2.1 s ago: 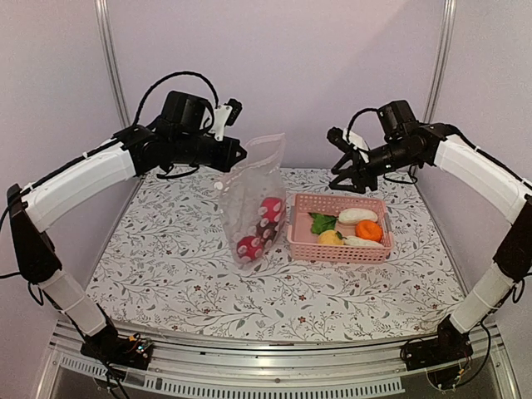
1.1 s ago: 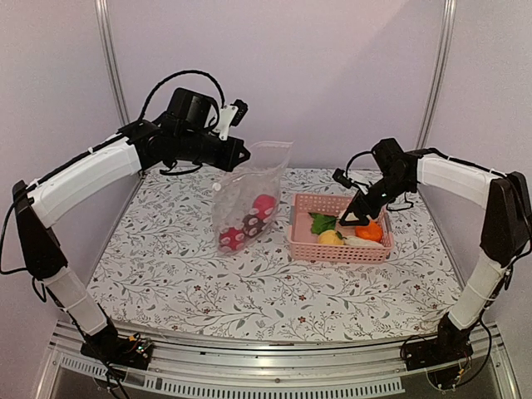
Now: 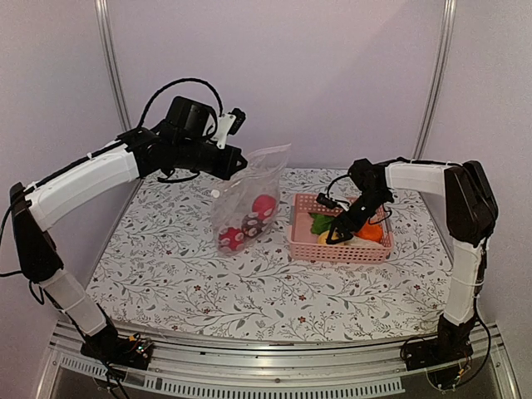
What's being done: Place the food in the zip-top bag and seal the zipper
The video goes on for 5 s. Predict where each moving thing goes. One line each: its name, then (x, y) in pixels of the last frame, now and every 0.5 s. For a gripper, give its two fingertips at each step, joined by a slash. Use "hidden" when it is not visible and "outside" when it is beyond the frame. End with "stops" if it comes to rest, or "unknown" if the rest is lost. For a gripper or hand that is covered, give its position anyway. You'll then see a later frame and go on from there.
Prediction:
yellow peach: (331, 241) (331, 238) (324, 201) (311, 151) (286, 131) (265, 149) (254, 180) (241, 218) stops
robot's right gripper: (329, 243)/(337, 235) (330, 238)/(336, 232) (326, 199)/(332, 191) (321, 147)/(324, 136) (287, 130)/(289, 117) (270, 157)/(274, 144) (259, 181)/(262, 160) (256, 195)/(259, 167) (287, 187)/(290, 156) (328, 200)/(337, 176) (355, 209)/(368, 190)

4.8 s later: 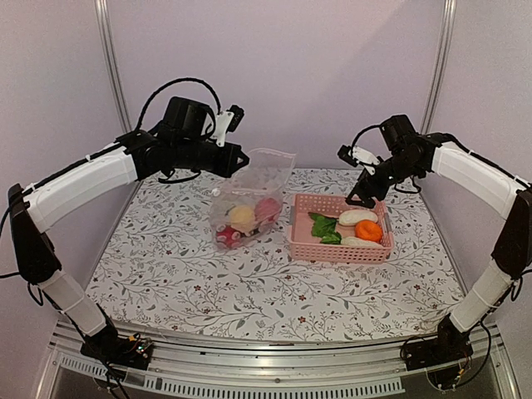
orange: (369, 232) (369, 232) (369, 233) (370, 235) (369, 233) (361, 190) (344, 138) (306, 135) (271, 163) (265, 200) (264, 213)
robot's right gripper: (348, 202)/(360, 182) (360, 223)/(374, 204) (364, 232)/(379, 216) (360, 239)/(375, 225) (359, 237)/(372, 226) (353, 202)/(366, 191) (343, 135)/(354, 124) (300, 137)/(306, 121) (264, 173)/(269, 154) (261, 181)/(269, 157) (268, 173)/(276, 145)

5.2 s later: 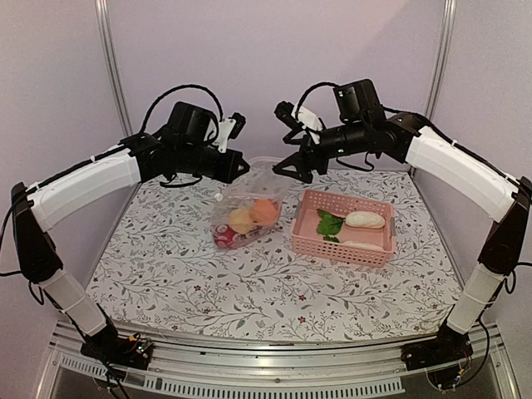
white radish with light green leaves: (354, 245) (354, 245) (354, 245) (354, 245) (354, 245) (354, 246) (354, 247) (354, 245) (353, 242) (353, 241) (351, 229)
robot's left gripper: (247, 169)/(247, 169) (248, 169)/(248, 169) (250, 168)/(250, 168) (250, 168)/(250, 168) (251, 169)/(251, 169) (252, 170)/(252, 170) (253, 173)/(253, 173) stops
robot's right gripper: (274, 171)/(284, 142) (303, 182)/(315, 155) (343, 191)/(352, 172) (351, 219)/(357, 205) (357, 237)/(362, 225) (359, 246)/(363, 235) (360, 251)/(363, 242) (360, 249)/(361, 244) (358, 244)/(362, 234) (359, 254)/(363, 243) (357, 247)/(361, 239)

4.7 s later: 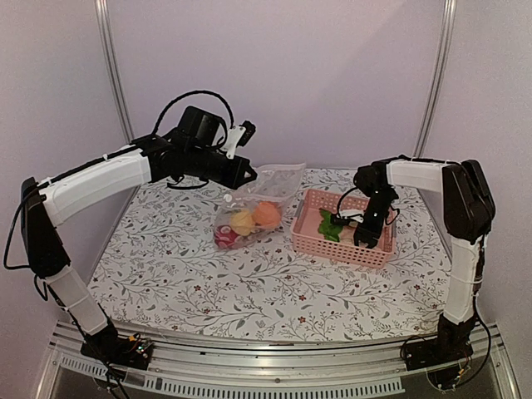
white radish with light green leaves: (353, 241) (350, 223) (341, 183) (319, 143) (292, 132) (268, 143) (263, 173) (263, 197) (259, 209) (256, 216) (256, 216)
robot's left gripper: (255, 177)/(255, 177) (254, 177)/(254, 177) (255, 178)/(255, 178) (255, 175)/(255, 175) (259, 171)/(259, 171) (257, 166)/(257, 166) (255, 167)/(255, 167) (256, 168)/(256, 168) (257, 170)/(257, 170) (253, 168)/(253, 168) (252, 169)/(252, 169)
robot's right gripper: (359, 254)/(363, 244) (357, 239)/(360, 231) (349, 196)/(351, 186) (332, 151)/(334, 139) (292, 135)/(289, 119) (277, 165)/(273, 150) (276, 192)/(272, 176) (280, 209)/(276, 194) (273, 213)/(267, 189) (274, 201)/(268, 175) (271, 209)/(265, 186)

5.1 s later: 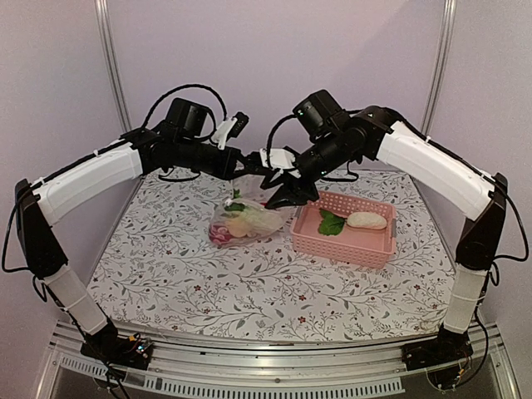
clear zip-top bag: (251, 210) (249, 212) (247, 214) (250, 215) (253, 215) (269, 247) (283, 273) (283, 273) (283, 273) (283, 273) (276, 270)
yellow peach: (239, 225) (239, 232) (240, 238) (243, 237) (247, 237) (250, 246) (251, 258) stops
orange: (264, 221) (263, 222) (261, 222) (265, 222) (269, 223) (275, 239) (279, 260) (278, 267) (278, 267) (278, 267) (274, 265)
white radish with light green leaves: (256, 216) (255, 210) (254, 204) (257, 206) (261, 208) (274, 246) (287, 284) (291, 288) (291, 289) (290, 289) (285, 285)
red round fruit: (220, 234) (221, 243) (221, 252) (225, 250) (229, 248) stops
red round fruit: (268, 214) (266, 217) (264, 220) (267, 220) (271, 220) (273, 226) (276, 236) stops
robot's left gripper: (252, 169)/(252, 169) (251, 171)/(251, 171) (250, 157)/(250, 157) (252, 153)/(252, 153) (255, 160)/(255, 160) (249, 150)/(254, 153) (226, 172)/(238, 177) (218, 175)/(230, 180) (224, 172)/(237, 175) (225, 170)/(239, 172) (223, 165)/(236, 167)
robot's right gripper: (267, 209)/(263, 190) (251, 205)/(251, 204) (247, 189)/(247, 189) (245, 185)/(245, 181) (243, 199)/(243, 192) (240, 193)/(239, 189) (240, 193)/(239, 192) (310, 268)/(304, 252) (330, 303)/(321, 282) (323, 296)/(315, 277) (303, 275)/(302, 274)

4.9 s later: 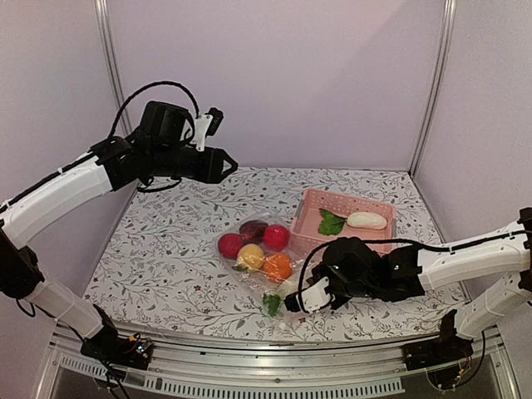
clear zip-top bag: (278, 272) (260, 255) (250, 240) (252, 236) (254, 231) (256, 228) (256, 230) (256, 226) (257, 221) stops
yellow peach: (251, 257) (237, 249) (234, 247) (235, 245) (235, 242) (236, 241) (238, 245) (239, 247) (241, 250) (246, 255) (247, 257)
orange: (278, 266) (254, 257) (256, 258) (255, 257) (253, 255) (251, 253) (257, 252) (259, 251) (262, 250) (267, 249) (269, 249)
white radish with light green leaves: (288, 288) (264, 265) (248, 255) (250, 252) (250, 246) (251, 242) (255, 238) (258, 236) (261, 234) (265, 232) (264, 229)
red round fruit: (230, 246) (224, 242) (224, 237) (226, 236) (227, 233) (228, 231) (230, 234) (230, 239) (230, 245) (233, 254) (235, 256)
red round fruit: (276, 237) (264, 244) (263, 246) (263, 244) (263, 242) (265, 240) (268, 241) (270, 244) (272, 248) (276, 254) (278, 256)
dark purple fruit: (254, 231) hidden (244, 239) (244, 237) (246, 233) (247, 231) hidden hidden hidden hidden hidden
robot's left gripper: (223, 165)/(237, 167) (225, 178)/(239, 184) (210, 185)/(225, 191) (215, 199)/(229, 208) (230, 201)/(243, 210) (239, 199)/(239, 199) (250, 191)/(250, 191) (246, 187)/(250, 189) (253, 182)/(258, 185) (252, 182)/(252, 182) (248, 177)/(248, 177)
robot's right gripper: (309, 281)/(308, 279) (259, 228)/(259, 228) (242, 208)/(242, 208) (248, 202)/(248, 202) (250, 196)/(250, 195) (253, 205)/(254, 191) (272, 240)/(269, 217) (263, 237)/(263, 235) (262, 221)/(262, 221) (264, 220)/(264, 219) (268, 215)/(266, 205)

